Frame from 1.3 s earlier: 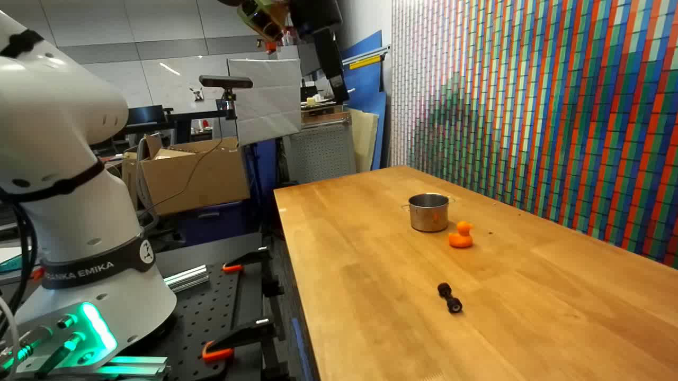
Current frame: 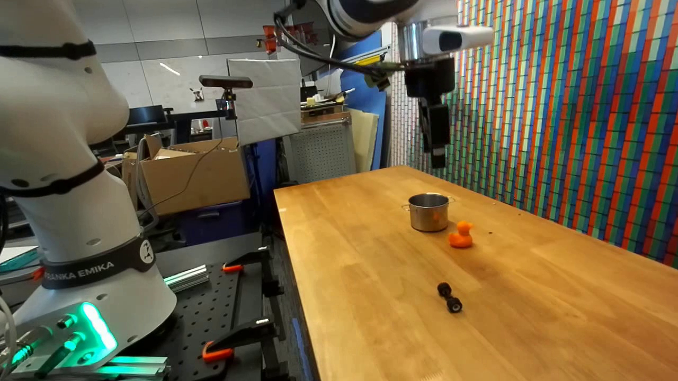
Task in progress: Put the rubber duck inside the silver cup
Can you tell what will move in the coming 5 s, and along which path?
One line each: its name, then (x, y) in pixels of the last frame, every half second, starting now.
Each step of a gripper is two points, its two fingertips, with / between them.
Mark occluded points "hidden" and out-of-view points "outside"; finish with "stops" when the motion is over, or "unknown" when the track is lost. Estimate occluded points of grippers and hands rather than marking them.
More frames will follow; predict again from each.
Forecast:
orange rubber duck: (461, 236) (461, 236) (461, 236) (460, 236) (455, 238) (451, 238) (451, 241) (451, 247) (459, 233) (459, 188) (447, 172)
gripper: (439, 168)/(430, 154) (466, 217)/(453, 198) (474, 240)/(460, 220) (475, 255)/(465, 238) (470, 251)/(468, 245) (455, 255)/(454, 240) (445, 249)/(447, 236) (444, 249)/(446, 243) (450, 240)/(452, 234) (459, 186)/(460, 181) (442, 172)/(443, 167)

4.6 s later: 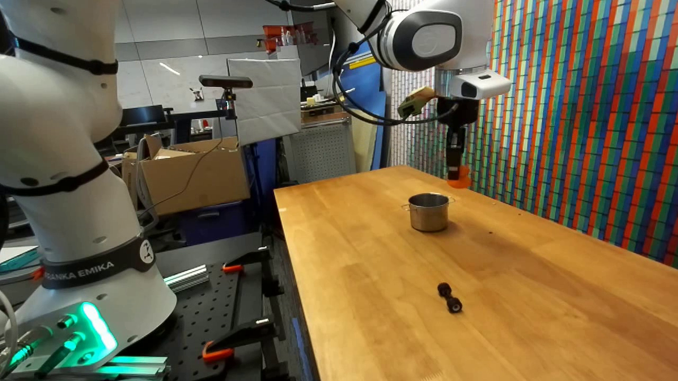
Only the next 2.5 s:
orange rubber duck: (459, 178) (444, 171) (438, 169) hidden hidden hidden
gripper: (454, 180)/(455, 175) (441, 172)/(442, 167) (432, 170)/(434, 165) (432, 170)/(436, 156) (437, 151)/(435, 137) (448, 104)/(435, 92)

